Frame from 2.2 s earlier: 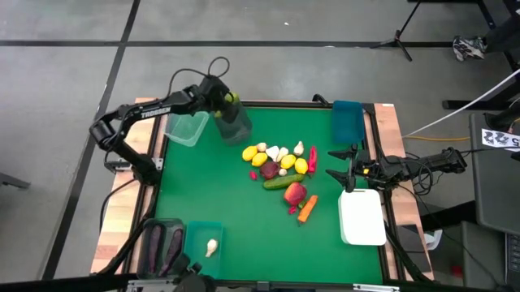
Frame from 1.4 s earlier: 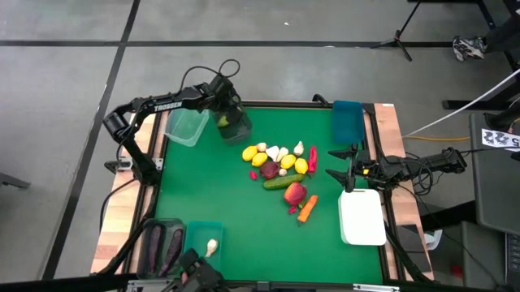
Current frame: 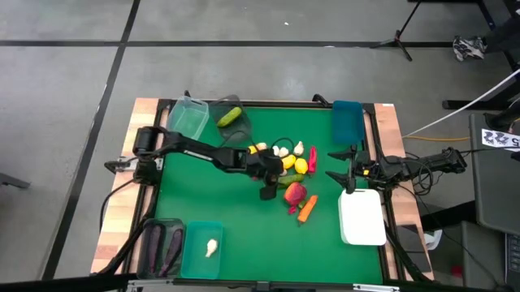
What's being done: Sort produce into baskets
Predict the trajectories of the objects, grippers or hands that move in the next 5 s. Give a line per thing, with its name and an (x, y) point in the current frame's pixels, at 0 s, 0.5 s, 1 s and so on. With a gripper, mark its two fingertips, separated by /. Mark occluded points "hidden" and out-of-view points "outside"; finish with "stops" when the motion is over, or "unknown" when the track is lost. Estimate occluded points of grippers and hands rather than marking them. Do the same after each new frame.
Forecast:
long green cucumber: (284, 182) (284, 182) (277, 176) stops
pinkish garlic bulb: (261, 148) (262, 148) (257, 135) stops
robot's left gripper: (284, 172)/(284, 185) (282, 178)/(282, 191) (272, 170)/(274, 182) (272, 170)/(274, 181) (272, 170)/(275, 181) (272, 172)/(274, 183) (272, 174)/(274, 182) (273, 175)/(274, 180) (273, 175)/(274, 180) (271, 176)/(272, 189) (271, 174)/(273, 187)

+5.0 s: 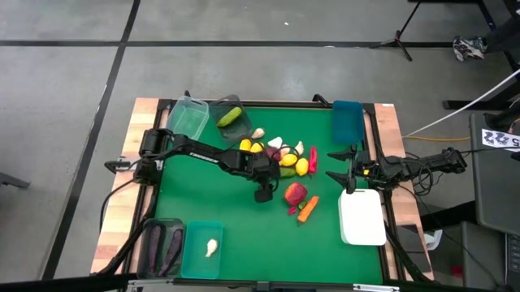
long green cucumber: (276, 174) (276, 174) (274, 175) (274, 175) (274, 174) (274, 174) (271, 176) (268, 178) (266, 178) (267, 178) (270, 171)

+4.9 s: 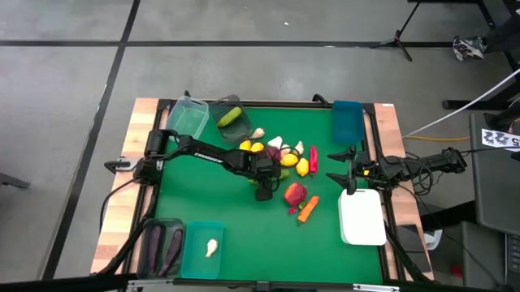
long green cucumber: (269, 176) (272, 152) (241, 128) (235, 123) stops
robot's left gripper: (271, 174)/(272, 183) (272, 149)/(274, 159) (238, 119)/(245, 125) (230, 116)/(239, 118) (228, 115)/(237, 116) (227, 113)/(237, 117) (234, 111)/(246, 118) (263, 138)/(269, 150) (269, 145)/(275, 156) (269, 147)/(274, 158) (269, 150)/(274, 159)

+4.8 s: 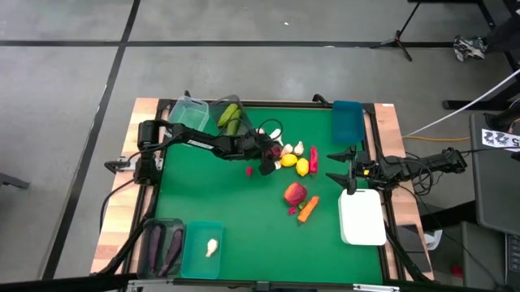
dark red pomegranate: (273, 152) (271, 148) (247, 123) hidden hidden (188, 130) hidden (187, 134) stops
robot's left gripper: (269, 149)/(274, 159) (269, 143)/(274, 153) (233, 112)/(242, 120) (197, 101)/(208, 105) (184, 108)/(197, 110) (191, 110)/(204, 114) (244, 132)/(252, 144) (281, 165)/(289, 180) (289, 171)/(298, 185) (295, 176)/(302, 191) (296, 176)/(303, 190)

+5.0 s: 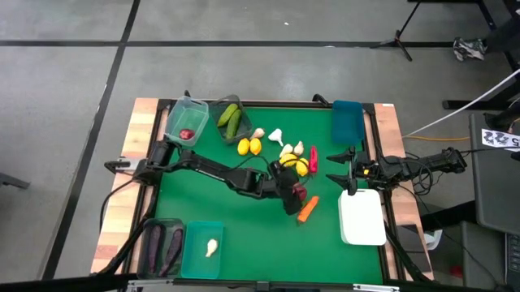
large red pomegranate: (296, 194) (295, 194) (295, 193) (295, 193) (296, 191) (294, 190) (292, 189) (288, 185) stops
robot's left gripper: (296, 176)/(303, 190) (303, 183)/(308, 198) (299, 184)/(303, 199) (294, 182)/(300, 196) (292, 184)/(298, 195) (295, 187)/(299, 195) (293, 184)/(296, 192) (289, 180)/(290, 184) (282, 173)/(284, 178) (286, 172)/(291, 190) (283, 172)/(291, 190)
robot's right gripper: (326, 175)/(327, 159) (326, 175)/(327, 158) (326, 175)/(327, 158) (326, 175)/(327, 159) (326, 176)/(327, 159) (326, 176)/(327, 160) (326, 176)/(327, 160) (325, 174)/(327, 158) (316, 172)/(322, 159) (312, 177)/(317, 164) (312, 177)/(317, 164)

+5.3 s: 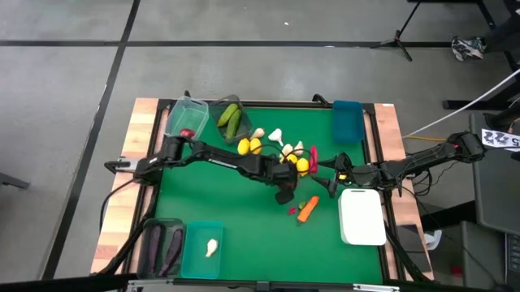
large red pomegranate: (288, 184) (288, 184) (284, 176) hidden hidden hidden (187, 105) (188, 107) (189, 110) (190, 111) hidden
robot's left gripper: (282, 171)/(290, 189) (284, 176)/(290, 191) (283, 169)/(289, 182) (234, 126)/(246, 137) (200, 94)/(214, 102) (185, 111)/(199, 118) (179, 109)/(193, 112) (182, 116)/(196, 120) (182, 117)/(196, 122) (185, 115)/(199, 122) (210, 133)/(224, 136)

